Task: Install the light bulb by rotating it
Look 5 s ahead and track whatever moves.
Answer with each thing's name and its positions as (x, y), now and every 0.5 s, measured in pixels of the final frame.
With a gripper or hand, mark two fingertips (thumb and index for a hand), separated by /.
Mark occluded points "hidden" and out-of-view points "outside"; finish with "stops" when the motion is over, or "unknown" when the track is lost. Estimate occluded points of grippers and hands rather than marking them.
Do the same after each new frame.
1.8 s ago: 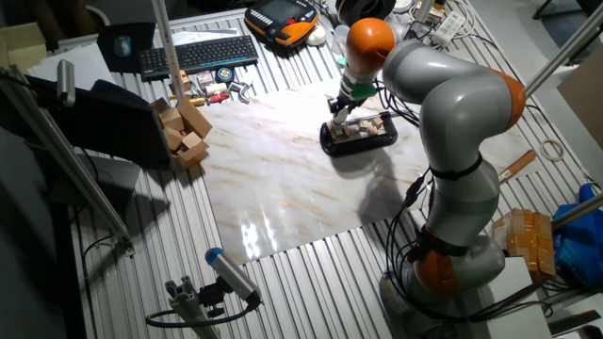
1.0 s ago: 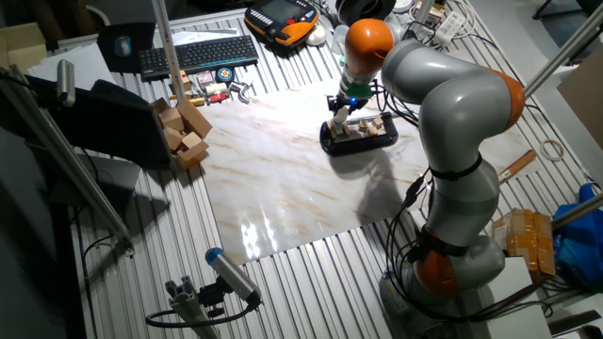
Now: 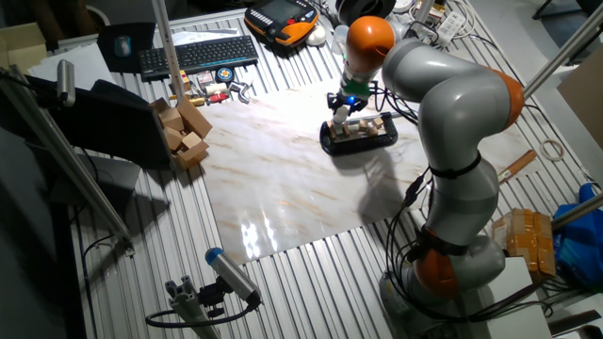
gripper: (334, 113)/(346, 115) (334, 113)/(346, 116) (335, 113)/(346, 116) (335, 112)/(346, 116) (335, 112)/(346, 117) (335, 112)/(346, 117) (333, 110)/(348, 118) (334, 106)/(351, 114) (336, 102)/(354, 108) (344, 102)/(353, 104) (348, 103)/(348, 103)

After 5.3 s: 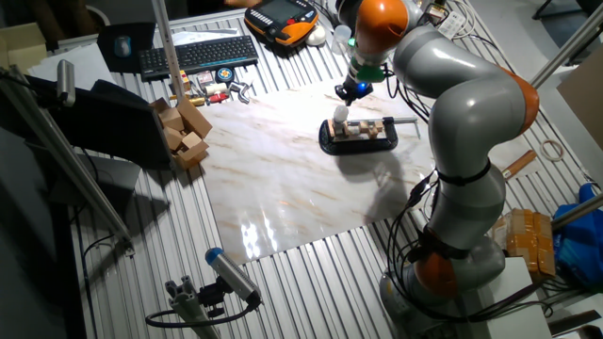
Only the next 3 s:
human hand: (253, 2)/(247, 6) (223, 8)/(229, 11) (223, 8)/(229, 11) (223, 8)/(229, 11) (221, 8)/(226, 11) (209, 11)/(208, 20) (215, 25)/(210, 37)
gripper: (347, 104)/(347, 104) (344, 108)/(344, 108) (343, 112)/(343, 112) (342, 113)/(342, 113) (343, 116)/(343, 116) stops

